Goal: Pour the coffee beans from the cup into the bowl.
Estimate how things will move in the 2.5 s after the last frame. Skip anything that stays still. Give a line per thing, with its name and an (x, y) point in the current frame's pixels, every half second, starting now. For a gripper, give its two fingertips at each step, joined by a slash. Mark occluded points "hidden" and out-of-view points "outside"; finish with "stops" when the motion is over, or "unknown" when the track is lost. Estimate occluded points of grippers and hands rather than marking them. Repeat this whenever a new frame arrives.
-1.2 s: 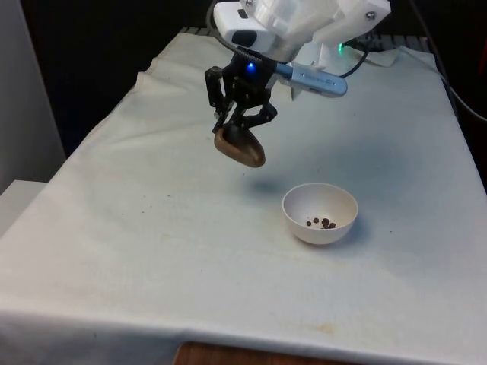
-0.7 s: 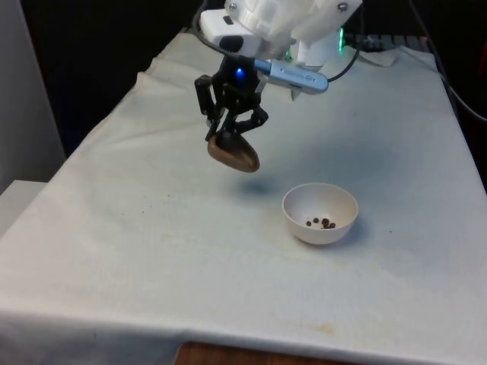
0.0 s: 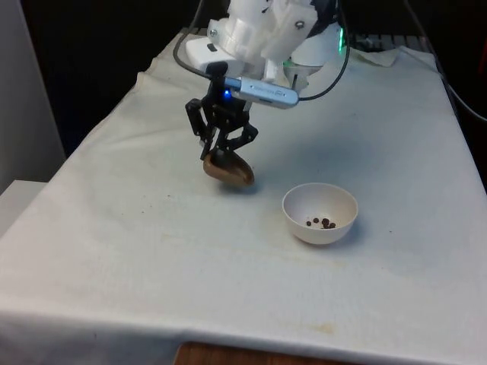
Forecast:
brown wooden cup: (228, 167) (231, 173) (233, 176) stops
black robot gripper: (202, 160)/(212, 163) (203, 168)/(214, 170) (205, 174)/(216, 175) (206, 177)/(216, 176) (193, 172)/(227, 176) (185, 158)/(232, 164)

